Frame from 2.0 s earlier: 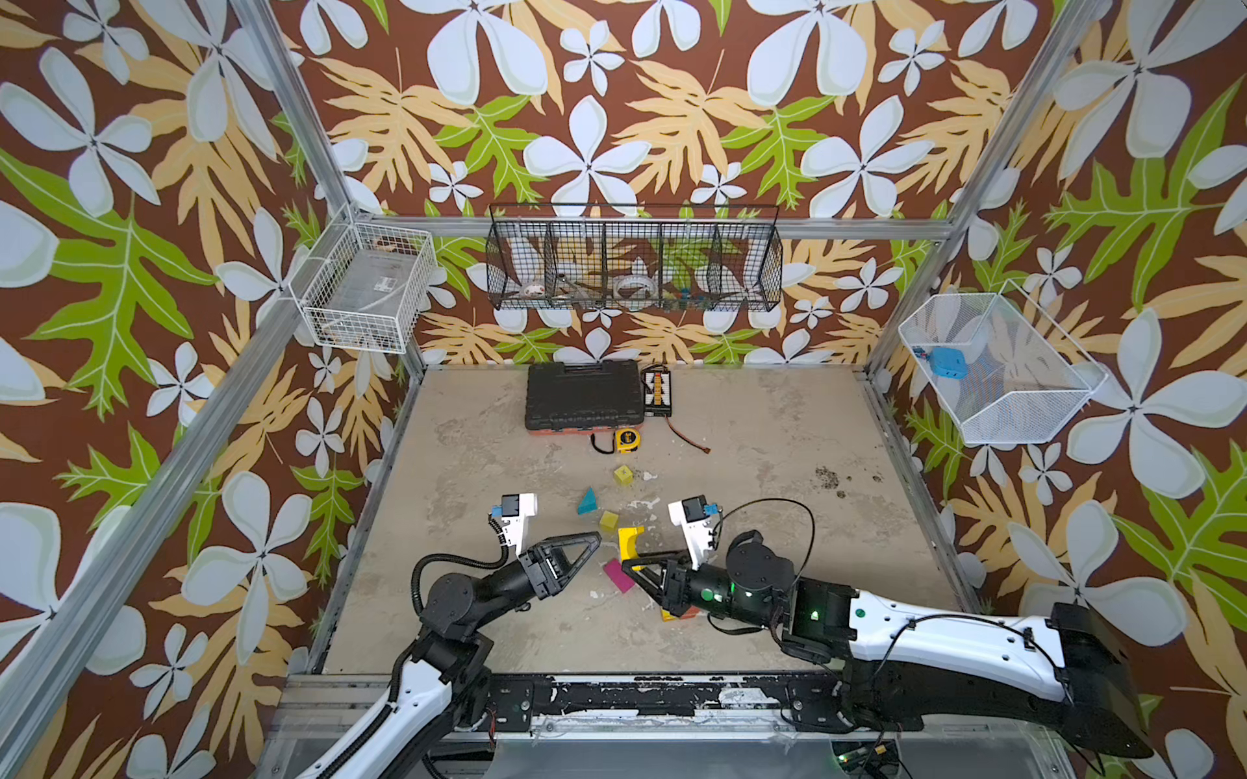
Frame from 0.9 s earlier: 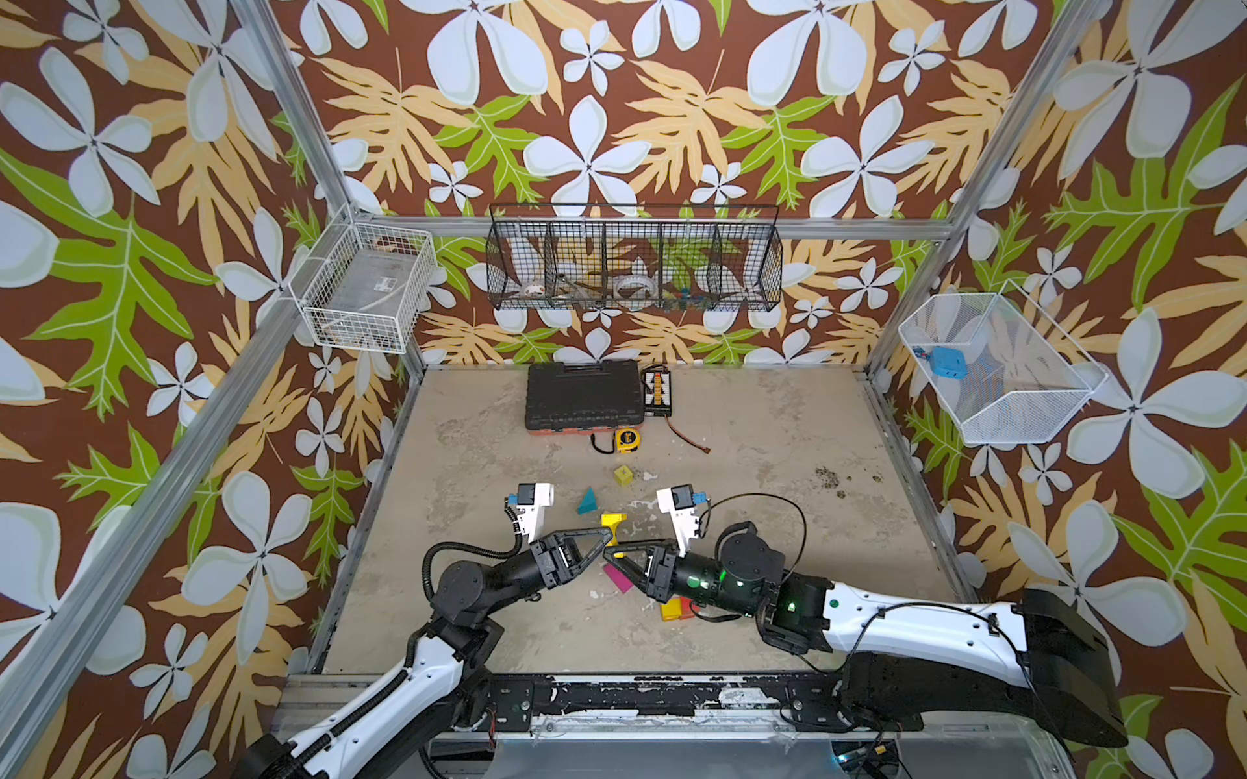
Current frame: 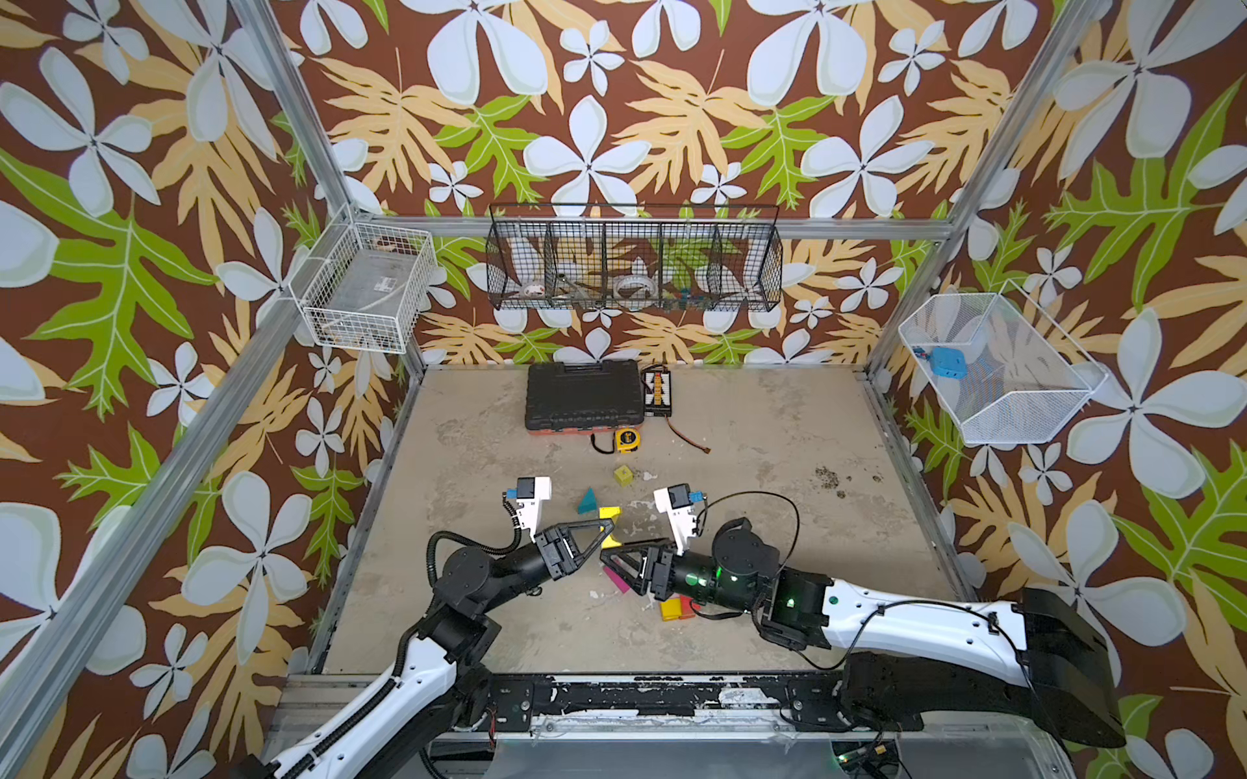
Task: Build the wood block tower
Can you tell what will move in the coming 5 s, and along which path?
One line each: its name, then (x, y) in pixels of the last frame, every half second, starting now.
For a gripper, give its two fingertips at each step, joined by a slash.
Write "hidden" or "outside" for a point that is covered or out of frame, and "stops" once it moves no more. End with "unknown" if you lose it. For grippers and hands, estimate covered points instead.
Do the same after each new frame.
robot's left gripper: (610, 522)/(611, 522) (598, 528)/(608, 521) (621, 572)/(637, 567) (640, 587)/(657, 583) (646, 593)/(663, 589) (654, 595)/(671, 592) (655, 595)/(672, 591) (654, 594)/(671, 591) (652, 593)/(675, 589) (647, 589)/(671, 584) (625, 589)/(648, 583)
robot's right gripper: (601, 554)/(614, 550) (657, 528)/(684, 530) (745, 505)/(778, 521) (759, 520)/(799, 535) (752, 526)/(791, 539) (747, 528)/(784, 540) (744, 532)/(780, 543) (740, 534)/(777, 545) (738, 534)/(775, 545) (737, 536)/(770, 544) (724, 571)/(748, 573)

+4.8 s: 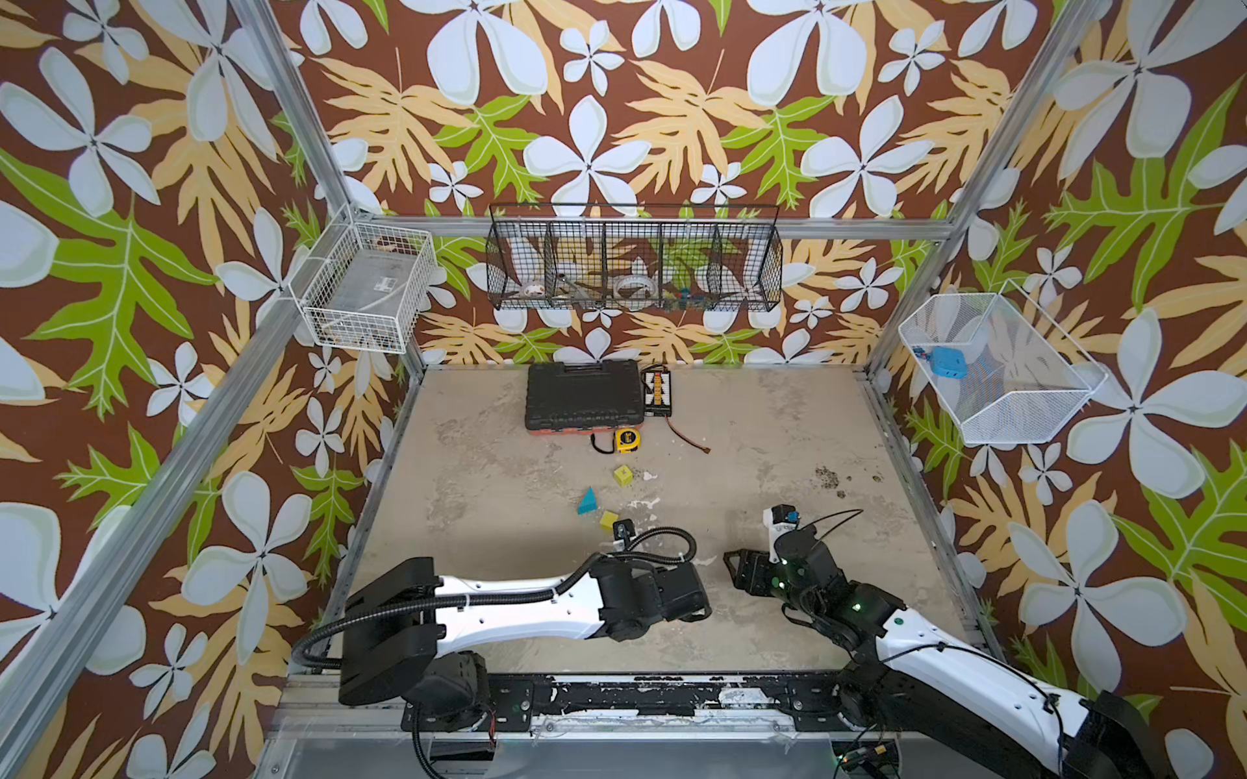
robot's left gripper: (635, 590)/(659, 584) (620, 590)/(639, 583) (637, 591)/(655, 586) (649, 595)/(667, 589) stops
robot's right gripper: (725, 557)/(754, 560) (721, 579)/(741, 580) (710, 581)/(728, 581) (704, 580)/(721, 579) (696, 582)/(711, 581) (696, 581)/(710, 580) (695, 582)/(708, 581) (694, 582)/(706, 582) (691, 582)/(701, 582) (693, 579)/(701, 579) (719, 588)/(735, 588)

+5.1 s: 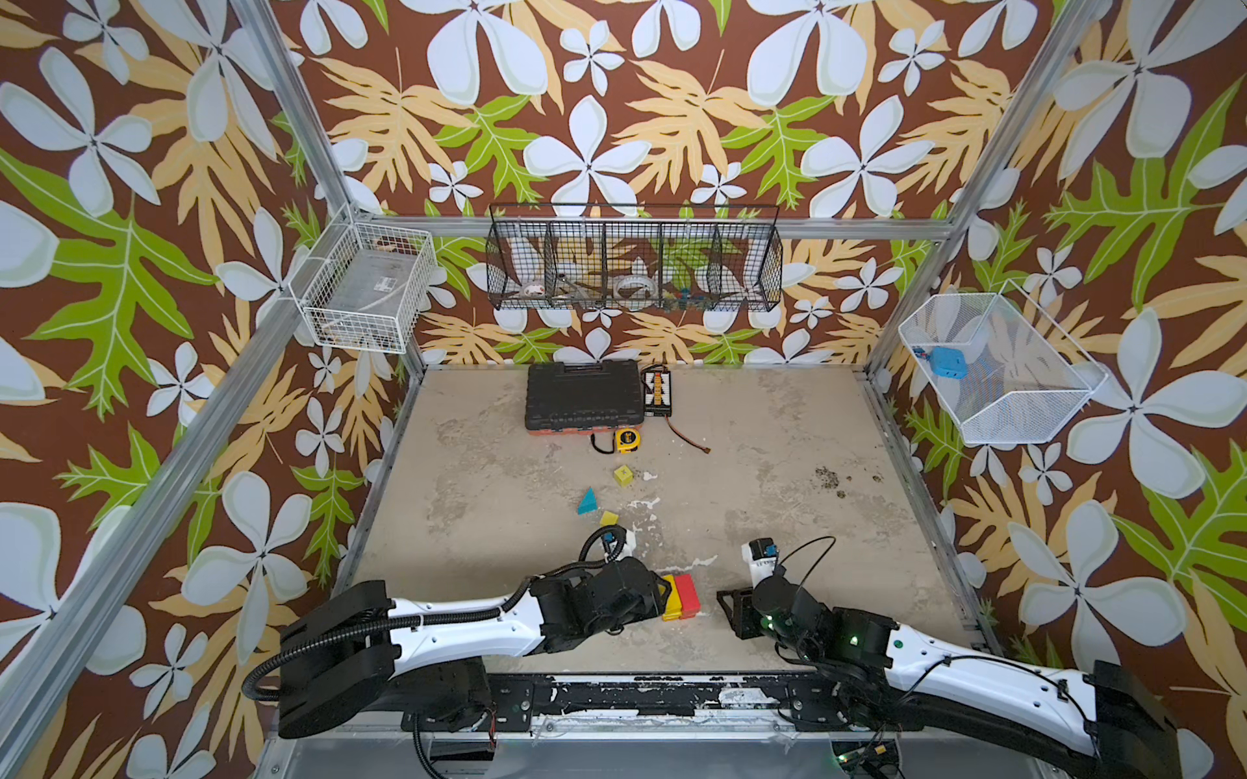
robot's left gripper: (652, 591)/(670, 586) (650, 589)/(667, 584) (649, 589)/(667, 585) (650, 591)/(667, 587) (651, 592)/(668, 587) (654, 594)/(671, 590) (656, 593)/(674, 589) (660, 594)/(677, 589) (653, 589)/(670, 584) (592, 538)/(607, 528) (491, 549)/(505, 532)
robot's right gripper: (717, 597)/(732, 594) (702, 613)/(717, 607) (697, 614)/(712, 608) (700, 619)/(717, 611) (691, 622)/(710, 612) (693, 616)/(712, 606) (692, 614)/(711, 604) (693, 614)/(713, 604) (689, 617)/(709, 607) (687, 607)/(711, 594) (615, 594)/(644, 567)

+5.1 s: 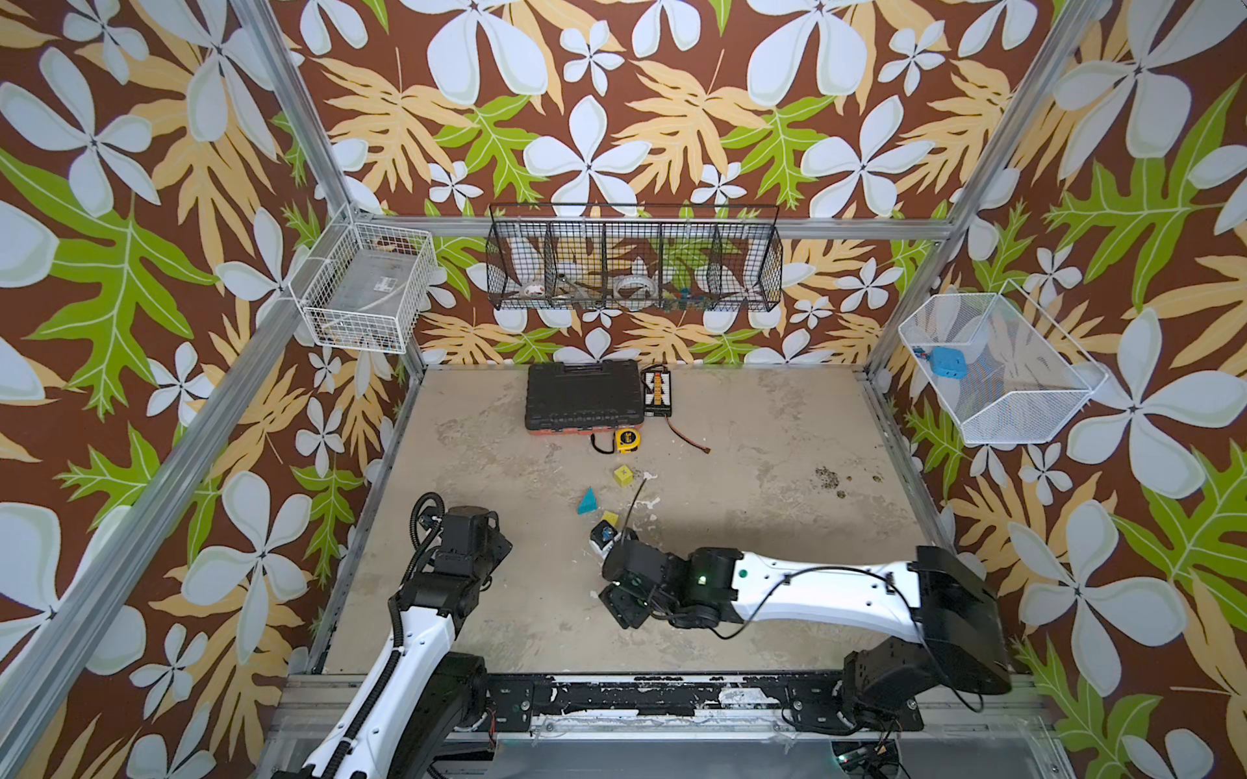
robot's left gripper: (483, 550)/(498, 533) (464, 562)/(478, 545) (463, 561)/(477, 544) (464, 563)/(478, 546) (474, 555)/(502, 527) (490, 537)/(525, 514) (512, 532)/(546, 518) stops
robot's right gripper: (604, 597)/(632, 569) (595, 588)/(619, 562) (604, 583)/(620, 566) (611, 581)/(620, 573) (623, 556)/(635, 549) (681, 551)/(694, 547) (695, 566)/(708, 564) (679, 584)/(692, 581) (674, 592)/(687, 589) stops

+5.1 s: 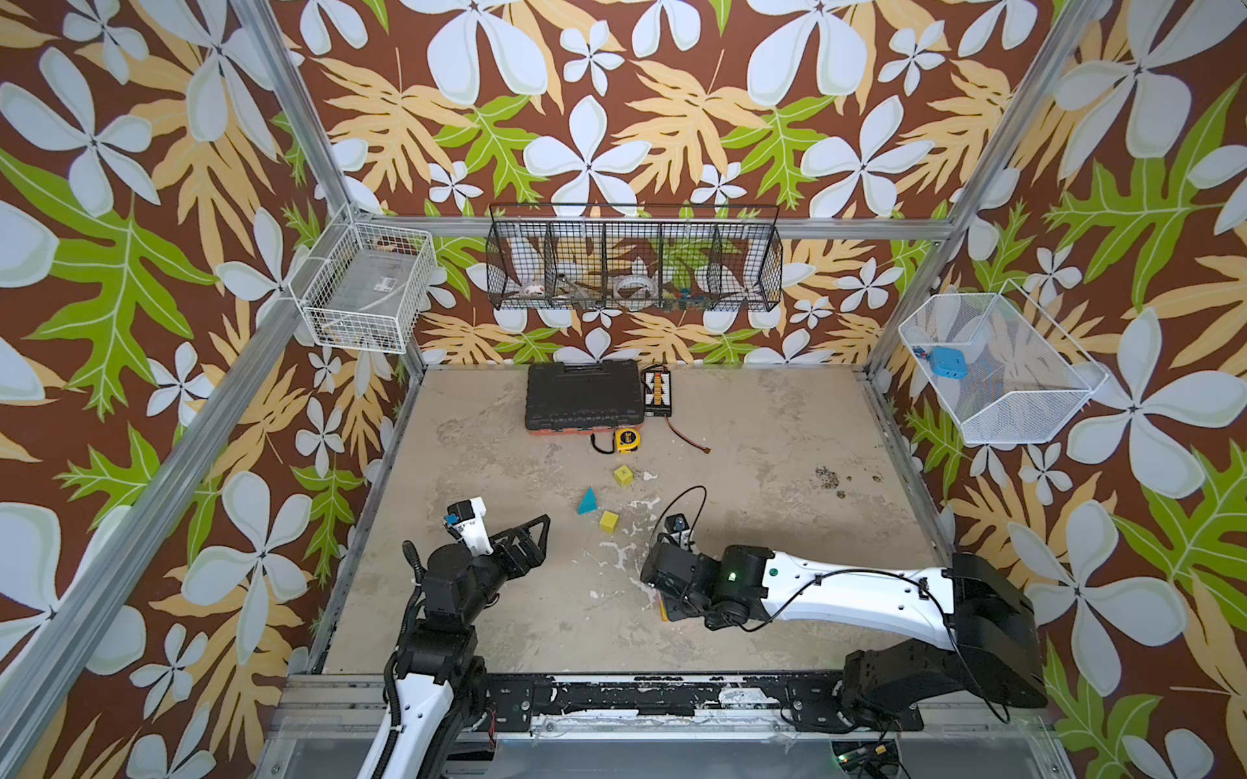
robot's right gripper: (670, 590)/(686, 586) (670, 590)/(685, 585) (670, 589)/(685, 585) (669, 588)/(688, 584) (668, 585)/(689, 579) (641, 494)/(675, 488) (607, 495)/(635, 483) (611, 498)/(636, 487) (614, 484)/(637, 475) (615, 479)/(630, 473) (628, 475)/(633, 473)

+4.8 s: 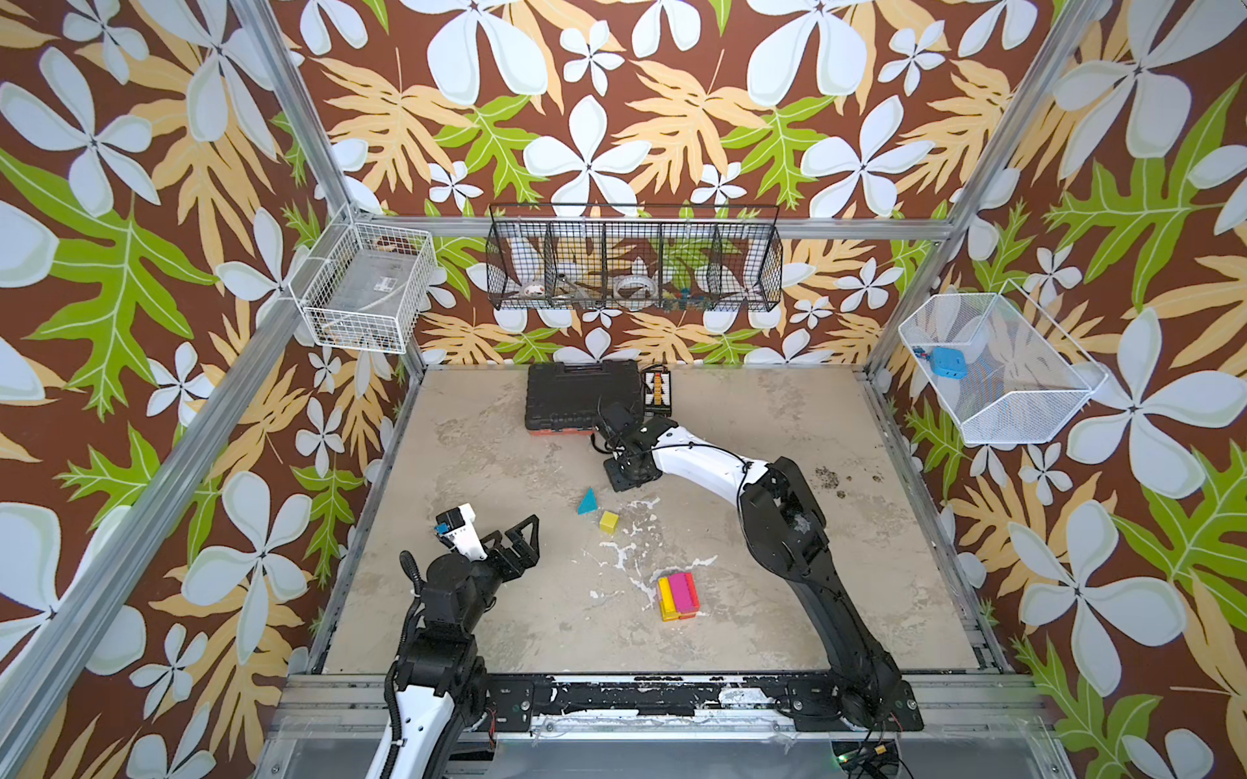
robot's right gripper: (621, 480)/(630, 476) (660, 480)/(669, 477) (690, 540)/(702, 537) (680, 573)/(692, 569) (673, 589)/(684, 585) (669, 584)/(681, 581) (669, 584)/(684, 579) (667, 585)/(687, 578) (655, 562)/(686, 552) (599, 541)/(636, 520) (588, 529)/(620, 510)

